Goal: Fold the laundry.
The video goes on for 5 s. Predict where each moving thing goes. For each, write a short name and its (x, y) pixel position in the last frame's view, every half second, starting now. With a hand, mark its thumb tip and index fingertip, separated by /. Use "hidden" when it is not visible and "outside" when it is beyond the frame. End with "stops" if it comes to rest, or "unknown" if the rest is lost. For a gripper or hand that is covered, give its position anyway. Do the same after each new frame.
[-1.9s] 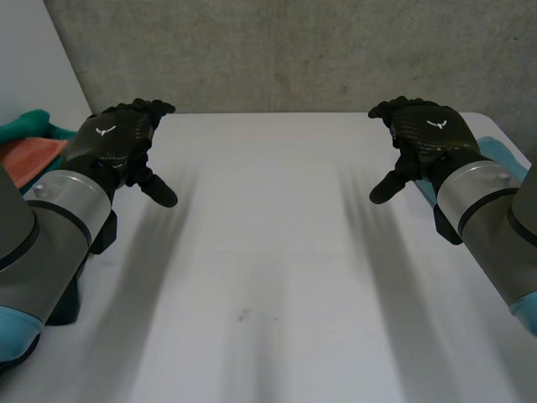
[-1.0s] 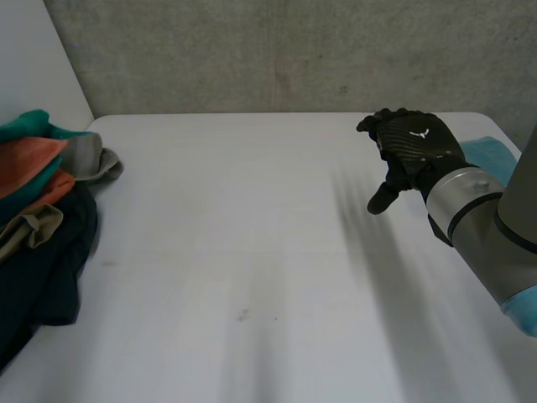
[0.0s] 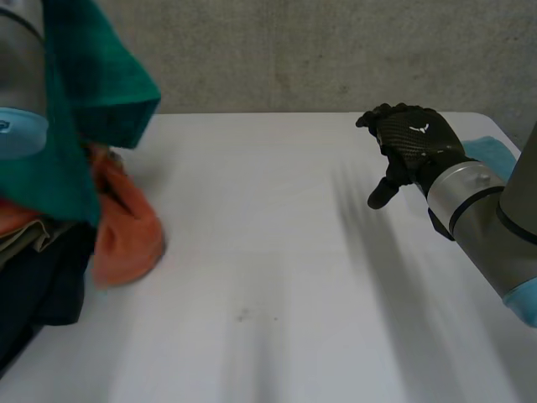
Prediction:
green towel: (64, 113) (188, 183) (312, 254) (306, 252) (297, 251) (301, 250) (307, 253) (307, 256) (308, 257) stops
orange towel: (94, 217) (134, 211) (175, 205) (173, 201) (171, 196) (102, 167) (67, 170) (74, 180) (62, 169) (52, 164) (47, 163)
left robot hand: outside outside (186, 158)/(208, 74) (164, 179)/(184, 124) (146, 169)/(162, 133) outside (37, 139)/(53, 88) (103, 204)/(125, 146) (86, 188)/(101, 146) (62, 175)/(75, 143) (146, 207)/(165, 157)
right robot hand: (373, 204)/(358, 123) (383, 217)/(358, 141) (394, 231)/(358, 158) (367, 282)/(327, 220) (363, 285)/(331, 239) (378, 269)/(349, 227) (385, 265)/(354, 220) (385, 269)/(353, 220) (385, 272)/(353, 223) (385, 271)/(353, 211) (412, 259)/(380, 188)

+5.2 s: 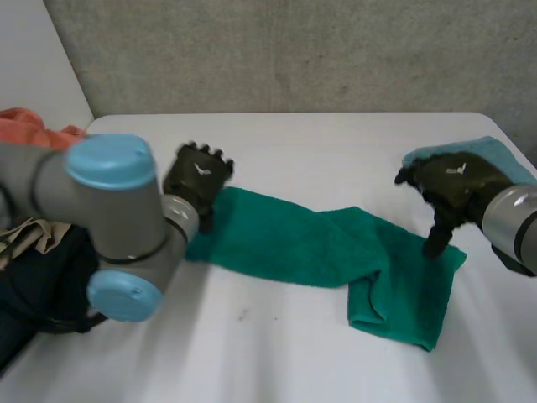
green towel: (312, 257) (320, 256) (323, 217) (304, 221) (294, 240) (294, 239) (293, 237) (284, 238) (289, 238) (287, 231) (280, 218)
left robot hand: (206, 228)/(230, 165) (215, 249)/(234, 211) (170, 198)/(183, 165) (156, 207)/(169, 157) (173, 244)/(188, 190) (179, 252)/(196, 207) (165, 231)/(177, 202) (158, 239)/(171, 209) (182, 265)/(199, 228) (180, 246)/(196, 207) (160, 197)/(174, 159)
right robot hand: (430, 253)/(398, 179) (400, 273)/(377, 226) (418, 183)/(403, 157) (384, 187)/(362, 142) (380, 238)/(356, 183) (427, 248)/(407, 205) (447, 215)/(434, 195) (458, 192)/(439, 171) (432, 181)/(418, 156) (425, 170)/(414, 143) (432, 160)/(419, 133)

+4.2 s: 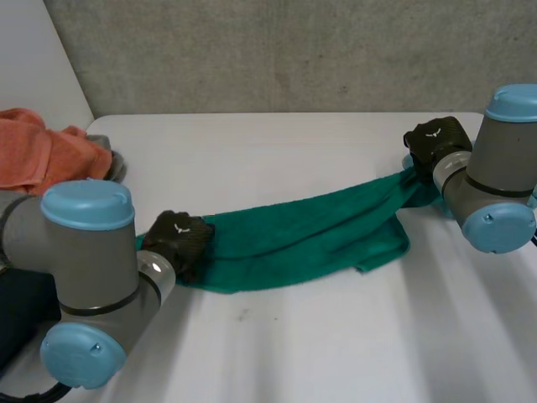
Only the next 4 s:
green towel: (290, 238) (284, 226) (278, 213) (272, 200) (280, 137) (289, 73) (293, 69) (292, 154) (290, 222)
left robot hand: (191, 275)/(210, 235) (172, 226)/(187, 188) (152, 177)/(165, 140) (133, 128)/(143, 92) (123, 88)/(132, 59) (113, 49)/(122, 26) (117, 71)/(127, 49) (139, 187)/(155, 154) (158, 280)/(177, 238)
right robot hand: (421, 176)/(410, 149) (428, 166)/(416, 139) (435, 156)/(421, 129) (441, 146)/(426, 119) outside outside outside outside (454, 256)/(433, 227)

